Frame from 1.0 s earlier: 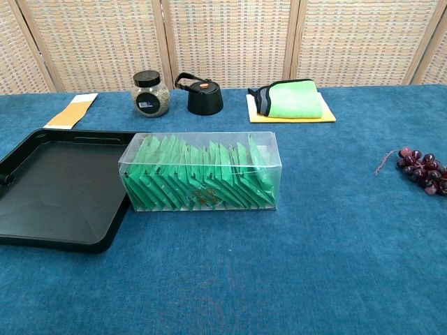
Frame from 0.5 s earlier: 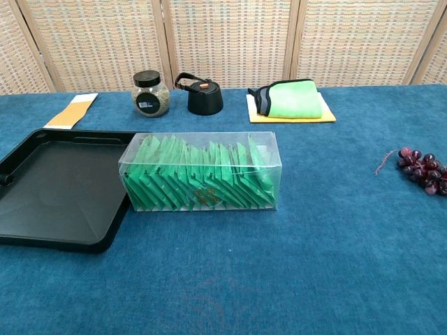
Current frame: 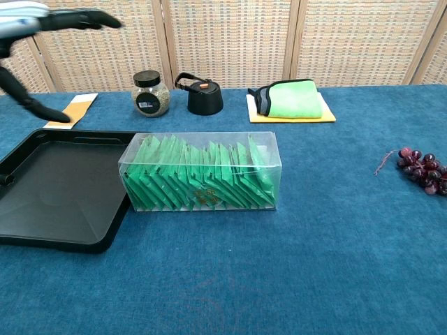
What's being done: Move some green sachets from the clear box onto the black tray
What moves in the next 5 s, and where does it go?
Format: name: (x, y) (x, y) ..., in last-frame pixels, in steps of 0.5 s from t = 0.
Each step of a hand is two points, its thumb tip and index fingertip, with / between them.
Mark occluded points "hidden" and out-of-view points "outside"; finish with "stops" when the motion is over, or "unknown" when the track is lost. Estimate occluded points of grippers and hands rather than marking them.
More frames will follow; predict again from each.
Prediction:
clear plastic box with hinged lid: (201, 171) (201, 171) (201, 171) (201, 171) (202, 168) (203, 152) (203, 158) stops
five-fingered robot hand: (69, 120)/(120, 25) (140, 153)/(193, 77) (169, 168)/(219, 100) (177, 174)/(216, 127) (184, 144)/(209, 122) (172, 87)/(191, 71) (142, 82)/(156, 69) (154, 82)/(177, 66) (169, 123)/(200, 99) (185, 143)/(214, 120) (198, 158)/(227, 137)

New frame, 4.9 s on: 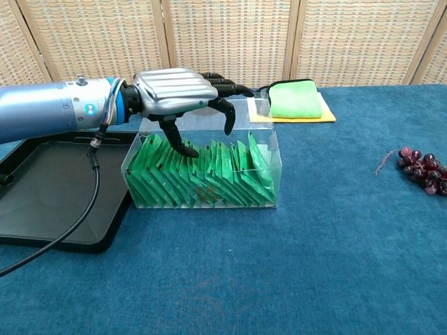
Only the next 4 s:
bunch of green sachets: (228, 173) (228, 174) (227, 173) (228, 174) (229, 165) (222, 140) (200, 92) (125, 81) (62, 117)
five-fingered robot hand: (198, 156)/(227, 134) (202, 167)/(228, 151) (208, 166)/(230, 159) (209, 166)/(222, 163) (208, 152)/(218, 149) (198, 124)/(206, 119) (174, 79)/(182, 73) (96, 70)/(102, 64) (33, 107)/(40, 100)

